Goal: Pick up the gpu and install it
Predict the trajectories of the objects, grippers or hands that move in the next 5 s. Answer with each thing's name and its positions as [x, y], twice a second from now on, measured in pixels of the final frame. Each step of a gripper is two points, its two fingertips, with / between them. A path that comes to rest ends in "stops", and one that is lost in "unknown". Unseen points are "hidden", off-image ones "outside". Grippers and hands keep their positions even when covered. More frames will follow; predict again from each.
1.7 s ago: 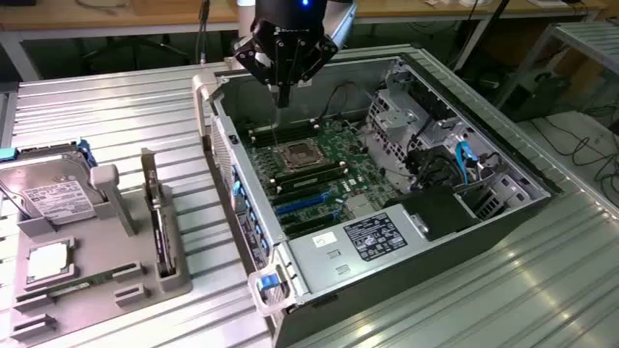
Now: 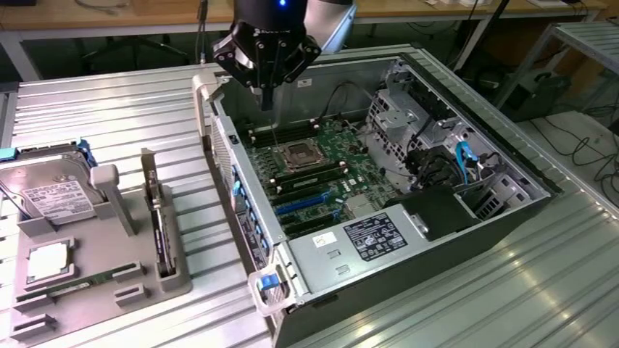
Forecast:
gripper: [266, 106]/[266, 106] [263, 107]/[262, 107] [259, 107]/[259, 107] [256, 108]/[256, 108] [253, 108]/[252, 108] [250, 109]/[249, 109] [247, 109]/[247, 109] [245, 110]/[244, 110] [242, 110]/[242, 110] [240, 111]/[239, 111] [236, 111]/[236, 111]

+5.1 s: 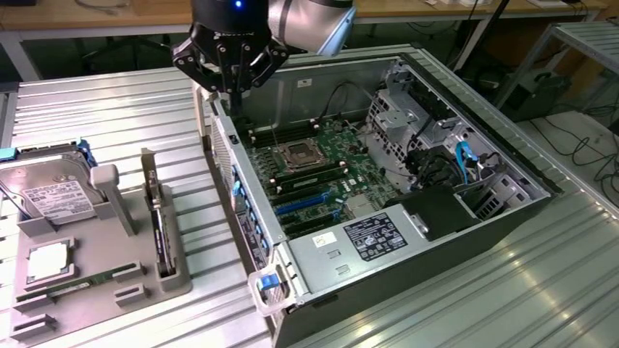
gripper: [236, 111]/[235, 111] [233, 112]/[233, 112] [230, 112]/[230, 112] [227, 113]/[227, 113] [225, 113]/[224, 113] [222, 114]/[222, 114] [219, 114]/[219, 114] [216, 115]/[216, 115] [214, 115]/[213, 115] [210, 116]/[210, 116] [207, 116]/[207, 116]

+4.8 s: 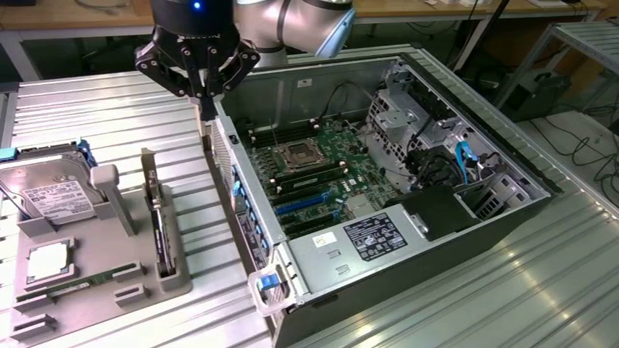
gripper: [208, 116]/[208, 116] [206, 117]/[205, 117] [203, 117]/[202, 117] [199, 118]/[199, 118] [196, 118]/[196, 118] [192, 119]/[192, 119] [188, 120]/[187, 120] [184, 121]/[184, 121] [180, 122]/[180, 122] [176, 122]/[176, 122] [172, 123]/[172, 123]

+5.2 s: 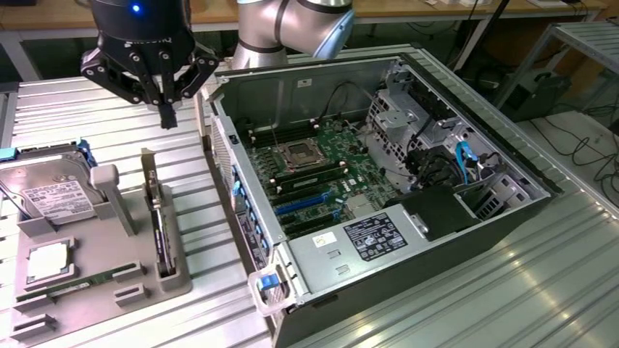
gripper: [171, 124]/[170, 124] [166, 124]/[166, 125] [162, 125]/[162, 125] [157, 127]/[157, 127] [152, 128]/[152, 128] [147, 129]/[146, 129] [141, 130]/[140, 131] [136, 132]/[135, 132] [130, 134]/[129, 134] [124, 135]/[123, 135] [117, 137]/[117, 137]

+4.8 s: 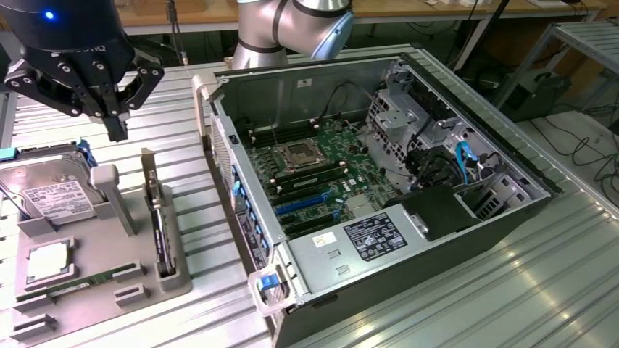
gripper: [120, 136]/[119, 137] [114, 138]/[113, 138] [109, 140]/[108, 140] [108, 142]/[108, 142] [113, 143]/[112, 143] [116, 145]/[115, 145] [117, 147]/[116, 147] [117, 147]/[116, 147] [117, 147]/[116, 147] [117, 147]/[116, 147] [123, 146]/[110, 148]

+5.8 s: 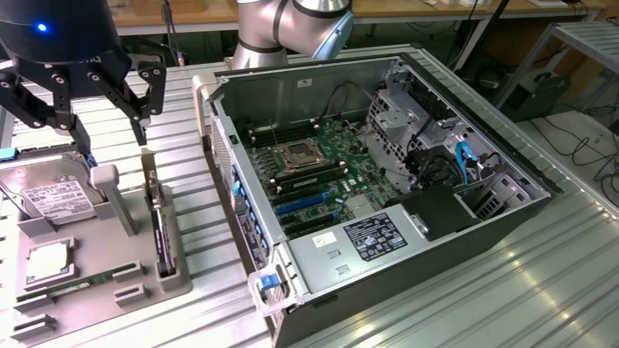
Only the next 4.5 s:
gripper: [140, 141]/[90, 149] [141, 141]/[90, 149] [141, 142]/[90, 149] [141, 144]/[90, 151] [142, 146]/[91, 154] [143, 149]/[93, 157] [143, 151]/[94, 159] [144, 153]/[95, 160] stops

